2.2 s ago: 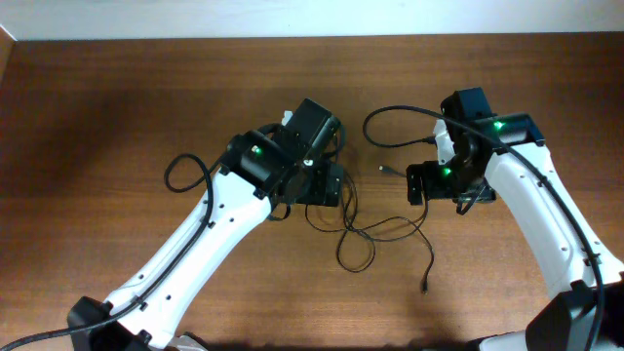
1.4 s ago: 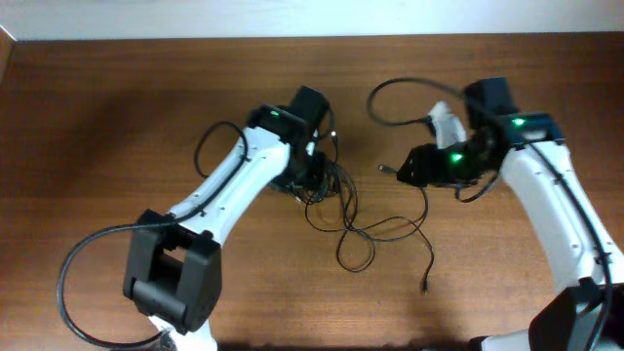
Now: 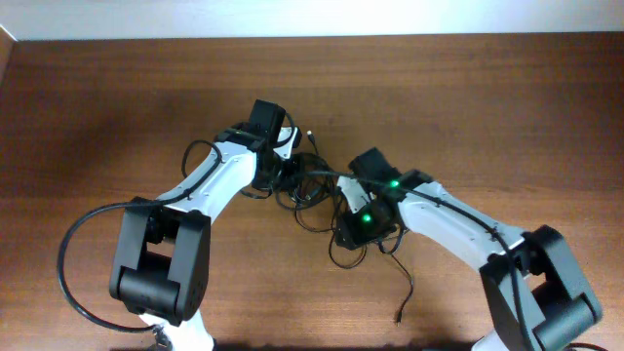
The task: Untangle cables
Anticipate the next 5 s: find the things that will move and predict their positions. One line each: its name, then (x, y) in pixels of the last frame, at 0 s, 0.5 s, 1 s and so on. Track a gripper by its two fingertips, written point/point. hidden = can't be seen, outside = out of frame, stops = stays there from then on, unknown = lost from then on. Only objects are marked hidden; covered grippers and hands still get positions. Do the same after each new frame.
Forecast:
thin black cable: (372, 240) (378, 199) (408, 143) (459, 110) (503, 142) (484, 185) (470, 191) (519, 176) (585, 156) (577, 166) (570, 175)
black USB cable: (314, 189) (325, 192) (349, 191) (390, 186) (409, 182) stops
black looped cable: (306, 183) (316, 183) (342, 187) (382, 193) (400, 194) stops
robot's left gripper: (298, 183)/(298, 183) (292, 184)/(300, 184) (278, 154)/(314, 152) (304, 161)/(307, 161) (303, 165)/(308, 166) (303, 164)/(309, 165) (305, 164)/(311, 164) (310, 164)/(316, 164) stops
robot's right gripper: (338, 242)/(352, 237) (375, 175)/(375, 175) outside outside (573, 35)/(573, 35) (494, 150)/(497, 152) (430, 163)/(444, 166) (470, 102)/(470, 102) (605, 99)/(605, 99) (579, 149)/(599, 160) (500, 146)/(528, 169)

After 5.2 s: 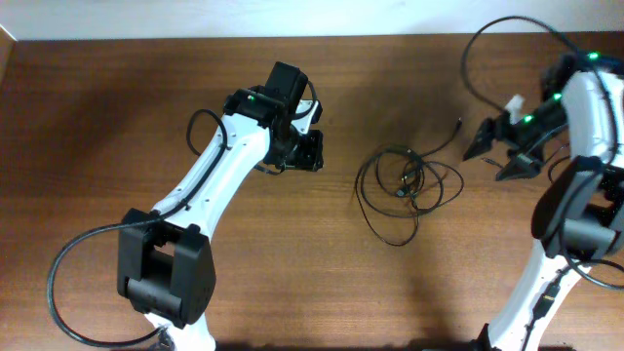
black USB cable: (411, 182) (405, 179) (427, 162) (438, 150) (429, 148) (419, 147) (418, 152) (418, 152) (418, 140) (412, 155) (399, 194)
black looped cable: (400, 194) (397, 195) (410, 193) (411, 193) (397, 195) (383, 198) (377, 200) (368, 200) (349, 195) (335, 193) (333, 193)
robot's left gripper: (306, 163)/(321, 164) (316, 161)/(336, 162) (349, 180)/(369, 181) (349, 176)/(370, 174) (378, 187)/(386, 187) (354, 193)/(355, 193) (344, 177)/(366, 167) (360, 169)/(366, 166) (296, 198)/(296, 198) (288, 197)/(288, 197) (290, 194)/(290, 194)
robot's right gripper: (464, 159)/(493, 177) (413, 189)/(414, 189) (449, 115)/(450, 115) (467, 71)/(467, 71) (465, 59)/(465, 59) (469, 46)/(469, 46) (461, 72)/(461, 72) (452, 80)/(452, 80) outside (559, 83)/(559, 83) (431, 167)/(432, 168)

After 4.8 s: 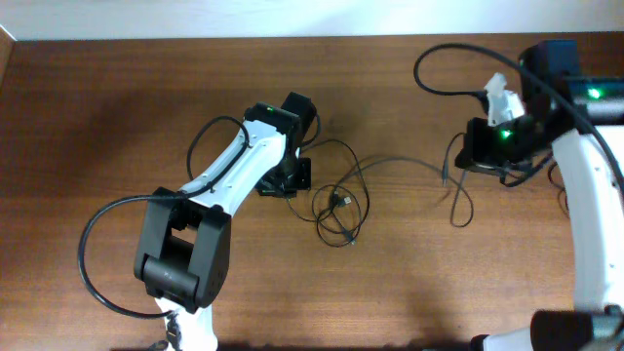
black USB cable: (402, 189) (395, 201) (395, 203) (392, 208) (389, 214) (386, 218) (384, 219) (381, 207) (377, 200) (375, 209) (374, 213)
black looped cable: (333, 193) (333, 193) (333, 193) (328, 198) (322, 203) (319, 213) (318, 220) (292, 185) (264, 167) (241, 191) (240, 212)
robot's left gripper: (289, 196)/(289, 196) (290, 194)/(290, 194) (290, 193)/(290, 193) (292, 190)/(292, 190) (292, 190)/(293, 190) (261, 176)/(307, 179) (299, 205)/(321, 210) (298, 219)/(298, 219) (213, 128)/(213, 128) (136, 146)/(136, 146) (220, 171)/(220, 171)
robot's right gripper: (456, 163)/(456, 163) (384, 160)/(416, 167) (370, 152)/(406, 164) (356, 160)/(377, 176) (383, 188)/(389, 190) (370, 216)/(412, 223) (381, 217)/(395, 219) (375, 215)/(400, 219) (378, 215)/(396, 217) (373, 208)/(395, 212) (371, 208)/(397, 212)

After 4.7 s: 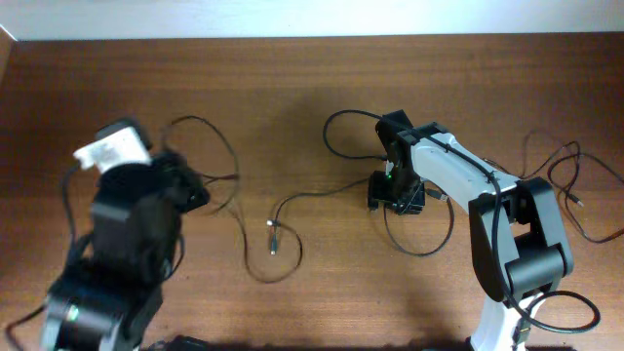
black USB cable: (374, 213) (374, 213) (374, 213) (374, 213) (374, 213) (374, 213) (374, 213) (372, 208) (366, 206) (362, 207) (359, 206)
black looped cable: (232, 200) (246, 219) (259, 239) (259, 239) (259, 236) (270, 205) (280, 173) (281, 166) (277, 170) stops
robot's left gripper: (165, 151)/(165, 151) (230, 200)/(230, 200) (218, 260)/(244, 237) (214, 278)/(240, 253) (220, 267)/(233, 252) (218, 202)/(218, 202) (218, 146)/(218, 146) (229, 191)/(273, 178) stops
robot's right gripper: (371, 208)/(397, 212) (371, 208)/(397, 212) (371, 208)/(397, 212) (370, 206)/(397, 210) (370, 206)/(397, 210) (370, 205)/(396, 209) (365, 195)/(394, 203) (346, 176)/(380, 188) (352, 170)/(369, 180) (355, 176)/(373, 190) (347, 171)/(361, 182)

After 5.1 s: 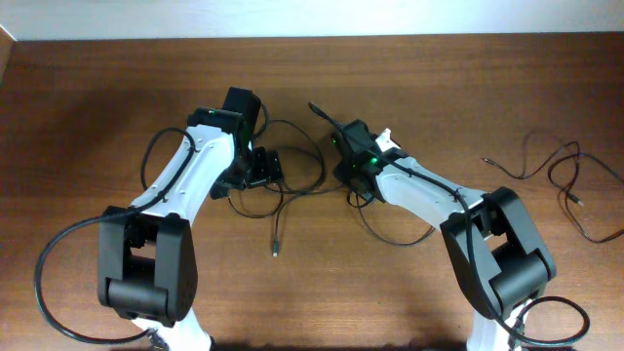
black USB cable: (359, 206) (355, 198) (359, 200) (384, 214) (388, 217) (388, 217) (388, 218) (388, 219) (388, 220) (386, 226) (383, 211)
robot's right gripper: (347, 171)/(361, 182) (341, 162)/(341, 162) (348, 163)/(348, 163) (389, 183)/(409, 191) (413, 209)/(456, 218) (399, 209)/(441, 216) (389, 212)/(424, 242) (376, 222)/(404, 255) (373, 222)/(398, 256) (374, 237)/(386, 253) (389, 246)/(389, 246)

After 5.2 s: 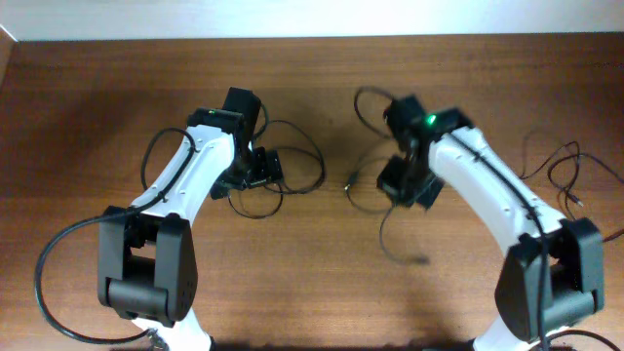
black USB cable: (382, 200) (467, 174) (501, 165) (500, 166) stops
black looped cable: (277, 171) (277, 171) (277, 171) (277, 171) (277, 171) (277, 172) (277, 174) (335, 183) (391, 170) (406, 169) (398, 173)
robot's left gripper: (231, 193)/(274, 181) (231, 193)/(274, 181) (231, 193)/(274, 181) (213, 188)/(257, 173) (155, 187)/(193, 157) stops
robot's right gripper: (396, 203)/(396, 203) (515, 134)/(515, 134) (488, 128)/(533, 155) (393, 149)/(439, 157) (268, 196)/(303, 175) (262, 188)/(282, 173) (282, 189)/(283, 188) (368, 165)/(369, 165) (450, 154)/(450, 154) (427, 157)/(455, 164) (321, 176)/(361, 168)

